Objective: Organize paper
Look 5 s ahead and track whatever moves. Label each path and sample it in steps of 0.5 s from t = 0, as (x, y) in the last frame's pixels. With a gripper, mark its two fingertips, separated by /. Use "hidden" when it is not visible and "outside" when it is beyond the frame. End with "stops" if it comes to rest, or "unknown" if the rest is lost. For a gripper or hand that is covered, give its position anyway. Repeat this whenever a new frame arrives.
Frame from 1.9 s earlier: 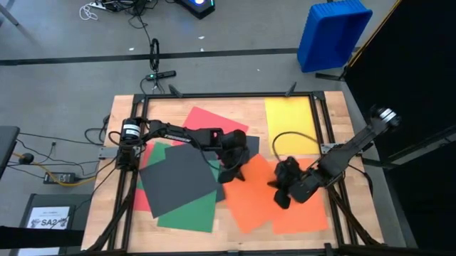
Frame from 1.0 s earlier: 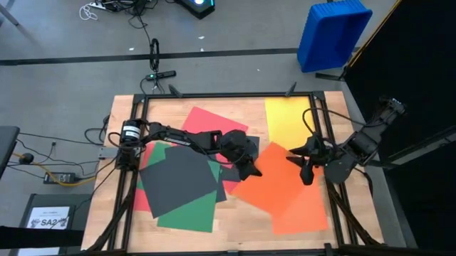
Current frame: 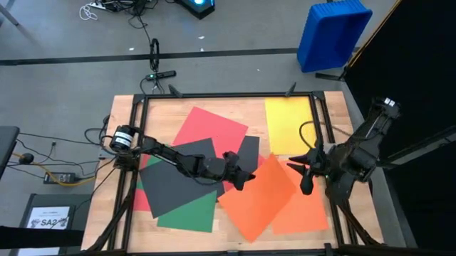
orange paper sheet: (257, 196) (257, 201) (257, 200) (255, 197) (255, 198) (259, 204) (258, 196) (260, 193) (261, 193) (267, 196) (270, 199)
robot's left gripper: (256, 176)/(256, 176) (251, 179)/(251, 179) (249, 179)/(249, 179) (247, 174)/(247, 174) (248, 175)/(248, 175) (250, 183)/(250, 183) (251, 172)/(251, 172) (251, 168)/(251, 168) (251, 170)/(251, 170) (252, 178)/(252, 178) (250, 190)/(250, 190)
robot's right gripper: (288, 163)/(290, 159) (287, 192)/(288, 190) (294, 206)/(294, 206) (296, 205)/(296, 205) (294, 198)/(294, 198) (288, 191)/(288, 191) (275, 202)/(275, 202) (251, 223)/(251, 223) (265, 224)/(265, 224) (275, 223)/(275, 223) (280, 222)/(280, 222)

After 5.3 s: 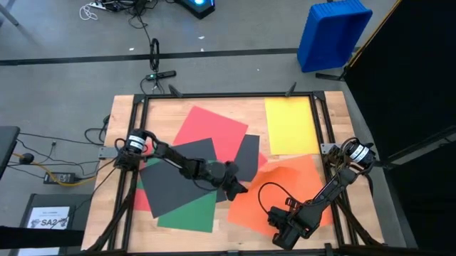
orange paper sheet: (270, 201) (269, 198) (269, 198) (269, 197) (269, 196) (270, 194) (269, 193) (266, 195) stops
orange paper sheet: (296, 193) (296, 193) (296, 193) (296, 193) (295, 194) (294, 194) (292, 195) (289, 197) (286, 197) (283, 196) (282, 196)
red paper sheet: (209, 139) (214, 129) (217, 132) (220, 134) stops
robot's left gripper: (248, 191)/(248, 191) (247, 186)/(247, 186) (243, 191)/(245, 194) (242, 199)/(242, 199) (243, 194)/(243, 194) (244, 191)/(244, 191) (247, 191)/(247, 191) (244, 192)/(244, 192) (243, 190)/(243, 190) (243, 189)/(243, 189) (246, 188)/(246, 188)
robot's right gripper: (280, 224)/(280, 224) (280, 225)/(280, 225) (280, 225)/(280, 225) (279, 225)/(279, 225) (274, 224)/(274, 222) (299, 201)/(300, 199) (318, 215)/(318, 215) (312, 229)/(312, 229) (296, 230)/(296, 230) (287, 225)/(287, 225) (313, 212)/(313, 212)

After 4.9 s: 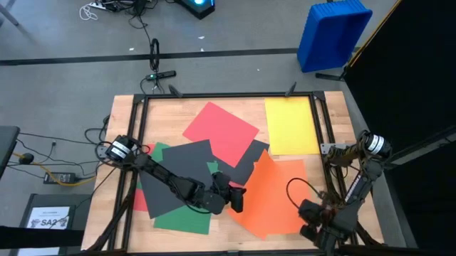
orange paper sheet: (264, 195) (266, 197) (271, 200) (271, 206) (271, 210) (271, 210) (271, 210) (270, 205) (268, 200) stops
orange paper sheet: (282, 196) (281, 197) (279, 203) (275, 204) (271, 204) stops
robot's left gripper: (246, 189)/(246, 189) (249, 191)/(249, 191) (251, 188)/(251, 188) (251, 189)/(251, 189) (240, 196)/(240, 196) (242, 189)/(242, 189) (242, 189)/(242, 189) (242, 191)/(242, 191) (242, 192)/(242, 192) (238, 196)/(238, 196) (232, 208)/(232, 208)
robot's right gripper: (308, 213)/(308, 213) (315, 214)/(315, 214) (308, 224)/(308, 224) (301, 224)/(301, 224) (299, 223)/(299, 223) (305, 216)/(305, 216) (313, 208)/(313, 208) (307, 191)/(307, 191) (300, 179)/(300, 179) (306, 180)/(306, 180) (307, 214)/(307, 214)

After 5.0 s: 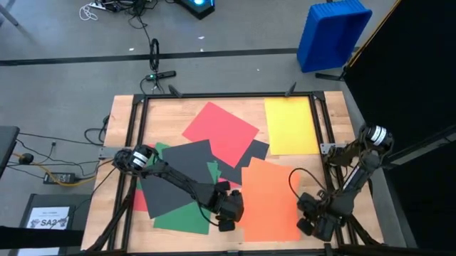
robot's left gripper: (232, 208)/(232, 208) (235, 219)/(235, 219) (239, 228)/(239, 228) (245, 236)/(245, 236) (242, 234)/(242, 234) (242, 230)/(242, 230) (231, 221)/(231, 221) (233, 229)/(233, 229) (236, 231)/(236, 231) (241, 234)/(241, 234) (244, 233)/(244, 233)
robot's right gripper: (307, 214)/(307, 214) (305, 216)/(305, 216) (299, 213)/(299, 213) (297, 211)/(297, 211) (301, 212)/(301, 212) (305, 206)/(305, 206) (307, 186)/(307, 186) (303, 182)/(303, 182) (297, 178)/(297, 178) (292, 175)/(292, 175) (295, 172)/(295, 172)

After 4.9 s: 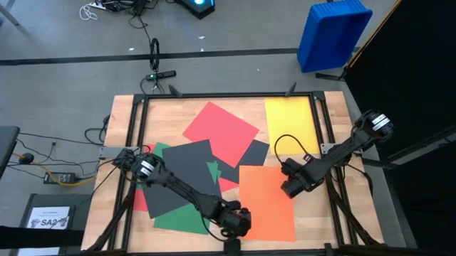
orange paper sheet: (266, 203) (266, 203) (266, 203) (266, 203) (266, 203) (266, 203) (272, 202) (281, 200) (291, 198) (296, 196) (297, 195)
orange paper sheet: (266, 203) (266, 203) (266, 203) (266, 203) (266, 203) (266, 203) (272, 202) (281, 200) (291, 198) (296, 196) (297, 195)
robot's left gripper: (241, 233)/(241, 233) (250, 224)/(250, 224) (260, 180)/(260, 180) (264, 156)/(264, 156) (245, 152)/(245, 152) (238, 170)/(238, 170) (238, 170)/(238, 170) (238, 171)/(238, 171) stops
robot's right gripper: (293, 173)/(293, 173) (284, 179)/(284, 179) (281, 223)/(281, 223) (273, 230)/(273, 230) (263, 210)/(263, 210) (262, 202)/(262, 202) (270, 200)/(270, 200) (285, 198)/(285, 198) (294, 195)/(294, 195) (299, 193)/(299, 193) (301, 193)/(301, 193)

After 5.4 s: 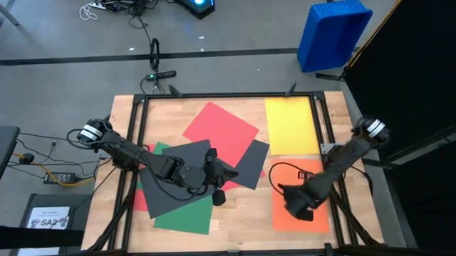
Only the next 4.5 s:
robot's left gripper: (238, 174)/(238, 174) (238, 174)/(238, 174) (241, 177)/(241, 177) (244, 182)/(244, 182) stops
robot's right gripper: (301, 198)/(301, 198) (303, 238)/(303, 238) (315, 233)/(315, 233) (320, 226)/(320, 226) (313, 231)/(313, 231) (271, 179)/(271, 179) (268, 170)/(268, 170) (271, 170)/(271, 170) (273, 169)/(273, 169) (268, 168)/(268, 168)

